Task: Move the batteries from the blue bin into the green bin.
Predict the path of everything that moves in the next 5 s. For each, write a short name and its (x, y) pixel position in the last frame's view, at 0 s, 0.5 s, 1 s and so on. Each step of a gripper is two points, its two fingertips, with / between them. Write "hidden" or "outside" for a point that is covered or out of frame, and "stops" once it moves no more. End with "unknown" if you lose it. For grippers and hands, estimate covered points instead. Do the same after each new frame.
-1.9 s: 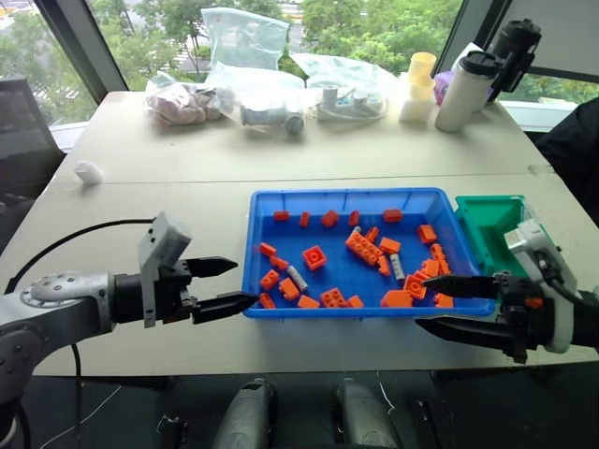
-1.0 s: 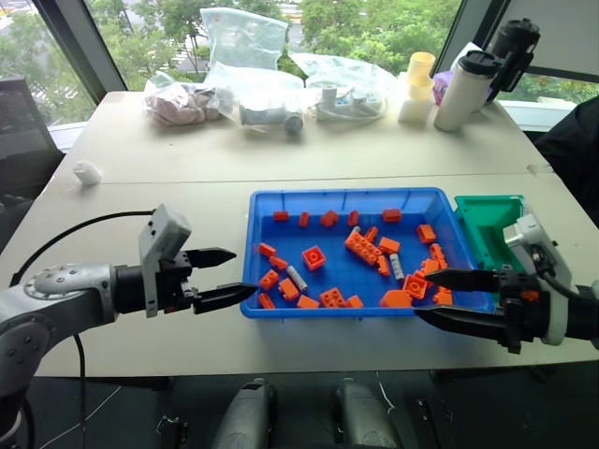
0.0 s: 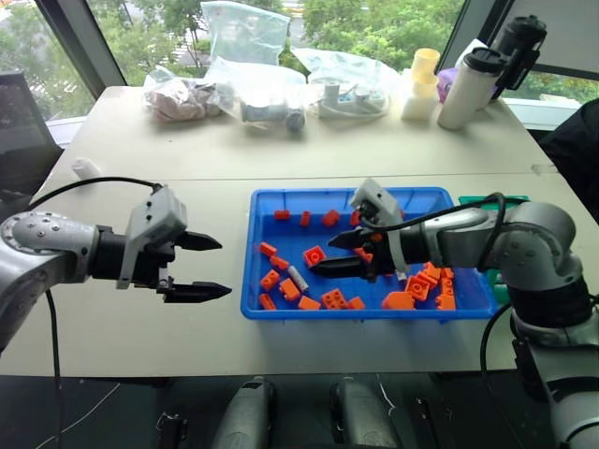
gray battery: (296, 278) (296, 278) (294, 277) (305, 270) (388, 236) (471, 202) (512, 211) (496, 239) hidden hidden hidden
square orange brick: (314, 257) (314, 257) (302, 247) stops
left gripper: (223, 246)/(232, 290) (218, 237)/(231, 282) (221, 224)/(236, 269) (226, 220)/(241, 265) (269, 210)/(282, 255) (312, 199)/(323, 246) (317, 200)/(327, 246) (305, 197)/(316, 241) (293, 200)/(303, 245) (285, 208)/(295, 255) (276, 216)/(287, 265)
right gripper: (328, 243)/(309, 269) (312, 268)/(296, 296) (307, 259)/(288, 283) (303, 264)/(305, 272) (385, 230)/(383, 237) (467, 197)/(462, 202) (508, 206)/(504, 212) (522, 175)/(491, 187) (466, 175)/(432, 193) (420, 202)/(393, 224) (374, 229)/(354, 255)

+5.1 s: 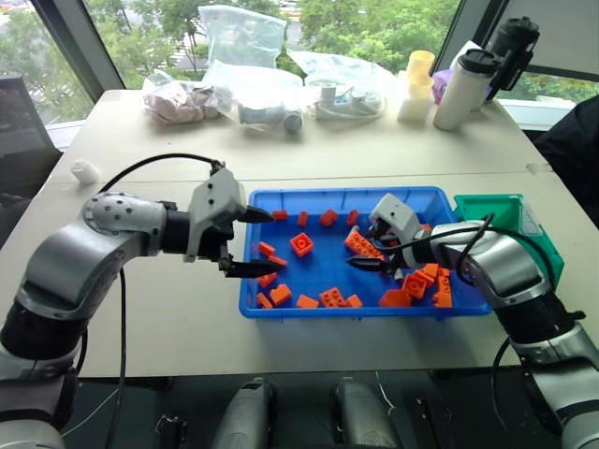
gray battery: (354, 235) (355, 233) (358, 226) hidden (357, 225) (357, 225) (357, 226) (363, 224) (485, 194) (497, 248) hidden
long orange brick: (362, 248) (362, 246) (352, 243) (309, 264) (300, 277) stops
left gripper: (274, 218)/(285, 267) (273, 213)/(285, 260) (273, 213)/(285, 258) (273, 210)/(285, 256) (272, 212)/(285, 258) (271, 211)/(283, 257) (272, 211)/(285, 256) (274, 210)/(286, 255) (320, 198)/(330, 244) (313, 200)/(324, 246) (305, 206)/(314, 251)
right gripper: (365, 235)/(346, 261) (367, 233)/(349, 256) (359, 232)/(344, 248) (326, 230)/(312, 252) (363, 213)/(337, 231) (361, 216)/(343, 235) (353, 222)/(338, 230) (357, 220)/(345, 226) (477, 185)/(470, 189) (515, 208)/(479, 210) (456, 211)/(422, 230)

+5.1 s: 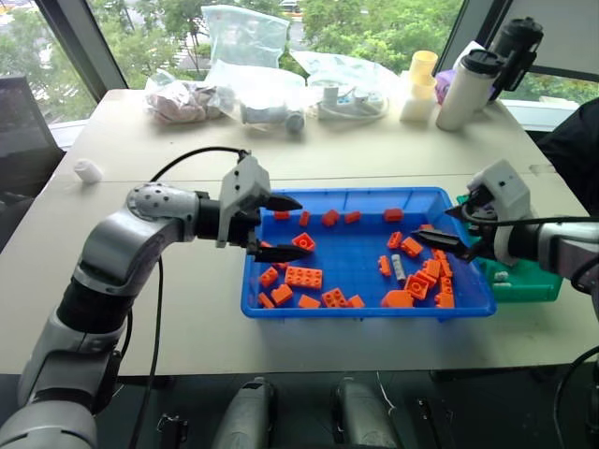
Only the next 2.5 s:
gray battery: (396, 267) (396, 267) (396, 265) (413, 232) (483, 201) (496, 236)
left gripper: (303, 207)/(313, 253) (299, 214)/(308, 259) (299, 212)/(308, 257) (304, 203)/(315, 248) (330, 191)/(343, 239) (326, 184)/(337, 229)
right gripper: (445, 211)/(411, 234) (416, 247)/(391, 273) (405, 256)/(385, 275) (410, 226)/(403, 232) (478, 195)/(473, 199) (512, 184)/(486, 193)

